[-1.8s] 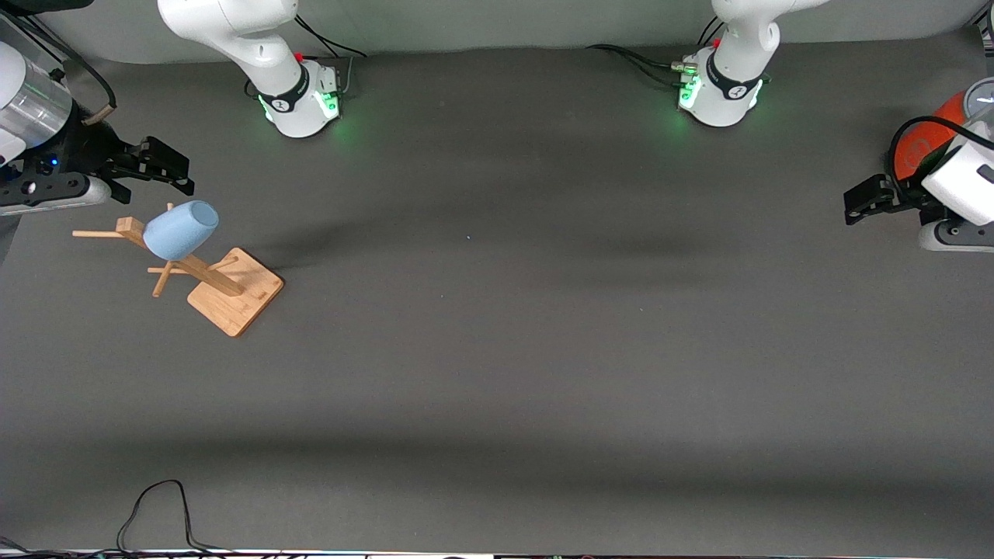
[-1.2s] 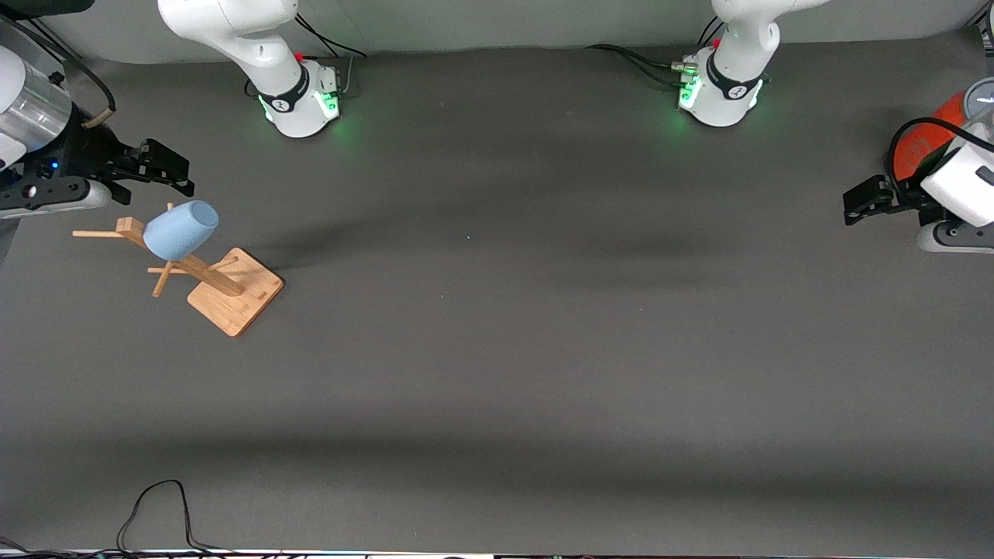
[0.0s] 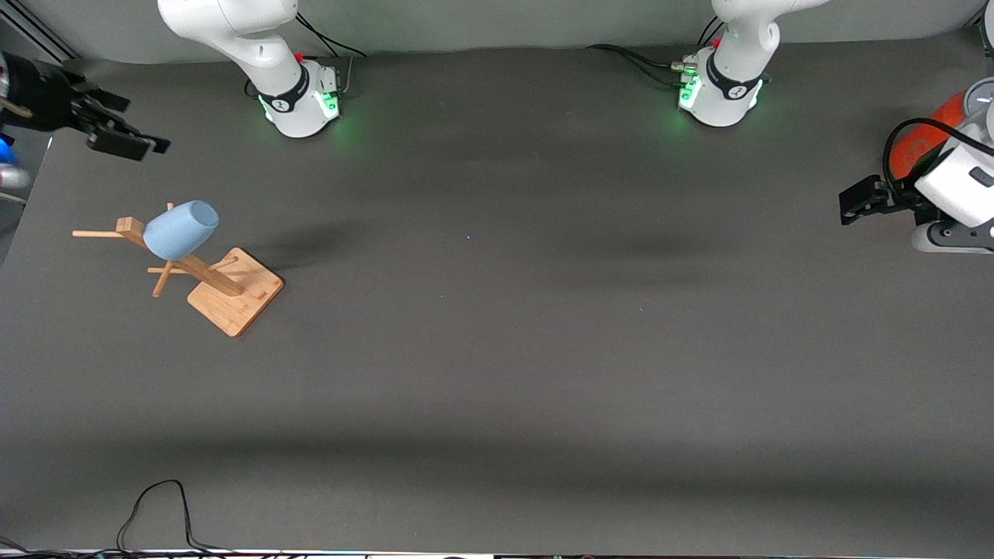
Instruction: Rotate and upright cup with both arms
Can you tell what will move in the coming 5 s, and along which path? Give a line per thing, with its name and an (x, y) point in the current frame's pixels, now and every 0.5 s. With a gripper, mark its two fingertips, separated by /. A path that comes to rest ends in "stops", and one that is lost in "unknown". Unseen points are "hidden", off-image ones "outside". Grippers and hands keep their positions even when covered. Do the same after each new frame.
light blue cup: (182, 230) (182, 230) (182, 230) (182, 230) (183, 231) (184, 231) (185, 229) (200, 214) (219, 197) (300, 212) (445, 260)
robot's left gripper: (845, 219)/(914, 221) (841, 219)/(910, 220) (838, 219)/(907, 221) (837, 219)/(905, 221) (821, 219)/(888, 220) (815, 219)/(883, 219) (815, 219)/(883, 219) (817, 219)/(885, 219) stops
robot's right gripper: (128, 105)/(165, 143) (139, 133)/(172, 173) (166, 173)/(196, 213) (180, 192)/(209, 231) (190, 202)/(217, 240) (196, 207)/(217, 235) (200, 205)/(221, 233) (207, 191)/(228, 219) (239, 166)/(260, 196) (311, 177)/(335, 202) (451, 232)/(478, 253)

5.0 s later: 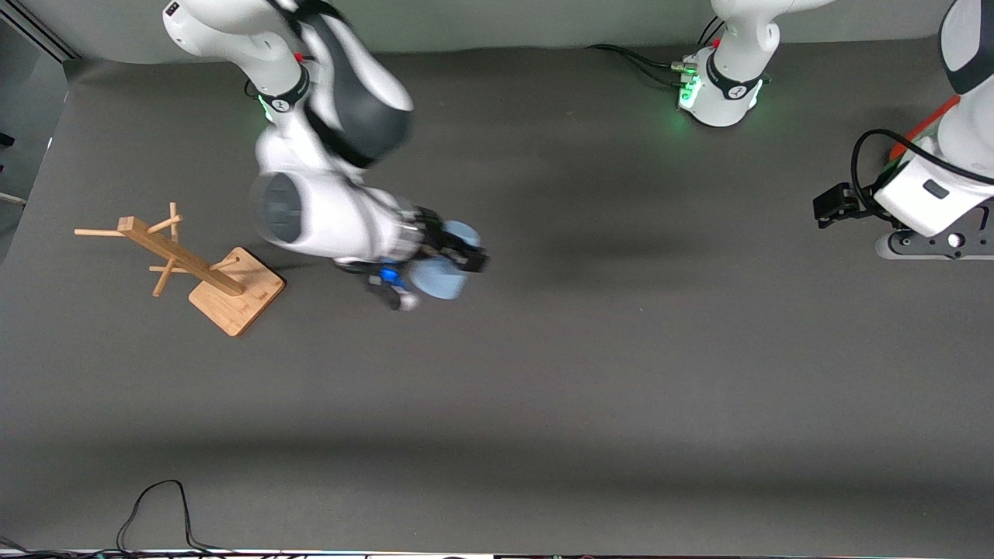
light blue cup: (444, 259) (501, 276) (553, 290) (556, 290) (564, 290) (580, 290) (593, 290) (603, 289) (602, 289) (599, 296) (603, 315)
robot's left gripper: (823, 222)/(891, 222) (823, 243)/(888, 242) (833, 259)/(894, 254) (810, 262)/(864, 252) (803, 264)/(857, 250) (751, 292)/(787, 253) (649, 312)/(674, 271) (605, 312)/(625, 275) (614, 303)/(623, 282) (616, 289)/(619, 282) (618, 303)/(619, 300)
robot's right gripper: (449, 232)/(476, 252) (530, 265)/(560, 274) (540, 280)/(569, 282) (535, 281)/(569, 283) (536, 271)/(578, 277) (449, 257)/(500, 257) (323, 264)/(376, 263) (245, 263)/(298, 261) (208, 251)/(263, 249) (160, 244)/(218, 244) (142, 246)/(200, 246)

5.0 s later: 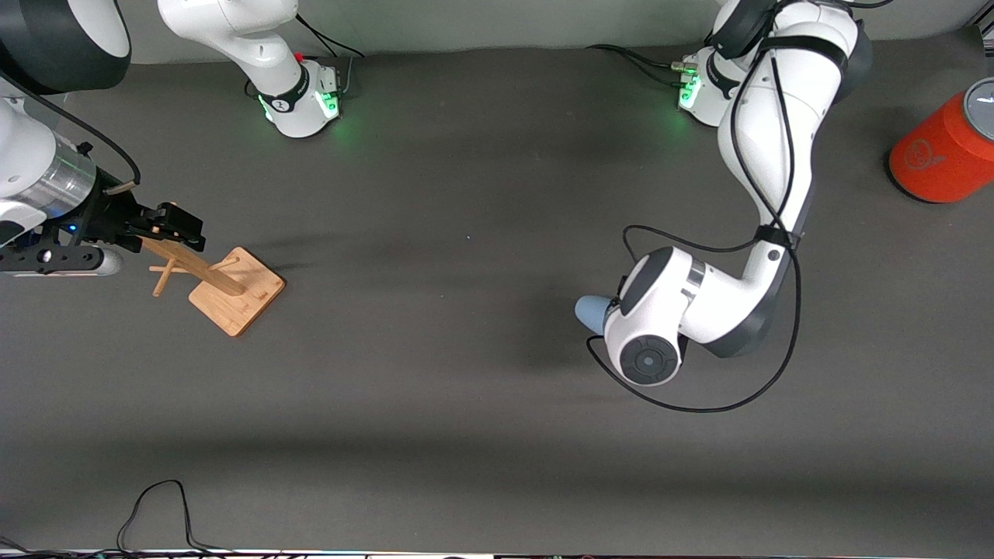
light blue cup: (603, 315) hidden (572, 286) (559, 277) (552, 271) stops
robot's left gripper: (618, 303)/(619, 300) (597, 294)/(597, 290) (580, 276)/(579, 273) (559, 258)/(558, 255) (554, 263)/(551, 246) (544, 263)/(538, 223) (564, 261)/(564, 216) (621, 281)/(648, 235) (721, 287)/(770, 250) (818, 265)/(884, 256) (834, 250)/(902, 249)
robot's right gripper: (142, 246)/(200, 246) (137, 245)/(196, 242) (115, 248)/(176, 242) (111, 247)/(171, 241) (132, 237)/(189, 229) (143, 233)/(198, 224) stops

